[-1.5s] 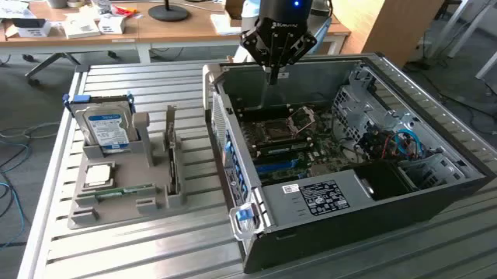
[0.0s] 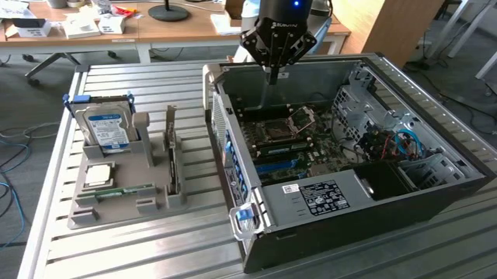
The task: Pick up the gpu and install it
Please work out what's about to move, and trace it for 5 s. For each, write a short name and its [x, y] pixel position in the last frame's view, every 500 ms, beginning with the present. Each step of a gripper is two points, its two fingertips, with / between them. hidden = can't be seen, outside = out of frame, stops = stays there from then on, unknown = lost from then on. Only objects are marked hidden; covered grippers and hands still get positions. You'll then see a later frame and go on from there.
gripper: [271, 82]/[270, 82] [269, 82]/[269, 82] [266, 82]/[265, 82] [262, 83]/[261, 83] [257, 83]/[256, 83] [252, 84]/[251, 84] [246, 84]/[246, 84] [241, 85]/[241, 85] [236, 85]/[235, 85] [230, 86]/[229, 86] [223, 86]/[223, 86]

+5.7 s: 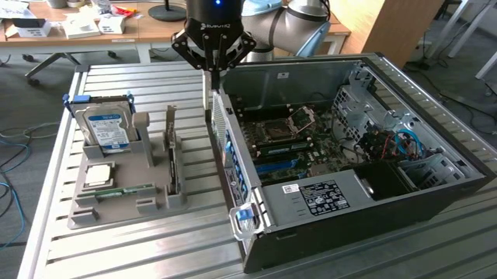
gripper: [213, 87]/[213, 87] [206, 88]/[206, 88] [199, 89]/[198, 89] [191, 89]/[190, 89] [182, 90]/[182, 90] [176, 91]/[176, 91] [170, 92]/[170, 92] [165, 92]/[165, 92] stops

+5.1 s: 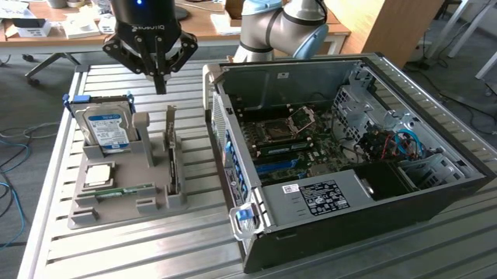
gripper: [162, 93]/[162, 93] [161, 95]/[161, 95] [159, 98]/[159, 98] [157, 101]/[157, 101] [156, 104]/[156, 104] [156, 106]/[156, 106] [156, 106]/[156, 106] [156, 106]/[156, 106] [156, 106]/[156, 106] [163, 106]/[150, 106] [167, 105]/[145, 106]

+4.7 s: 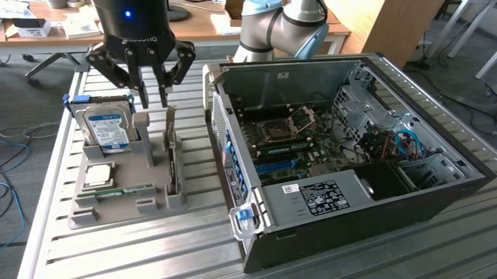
gripper: [163, 105]/[149, 107] [170, 104]/[141, 106] [172, 104]/[139, 106] [173, 107]/[140, 109] [173, 111]/[141, 114] [174, 115]/[142, 118] [174, 119]/[143, 122] [175, 123]/[145, 126] [175, 127]/[146, 130] [176, 131]/[147, 134] [176, 134]/[148, 137]

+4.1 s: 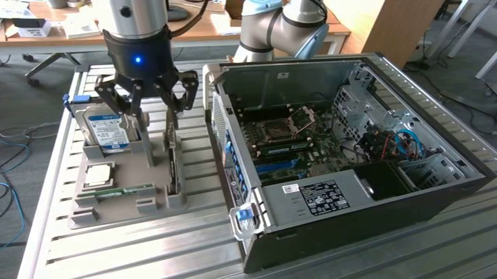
gripper: [176, 128]/[146, 131] [176, 132]/[147, 134] [177, 135]/[148, 138] [177, 138]/[149, 141] [177, 141]/[149, 143] [178, 144]/[150, 147] [178, 147]/[151, 150] [179, 150]/[152, 153] [179, 152]/[152, 155] stops

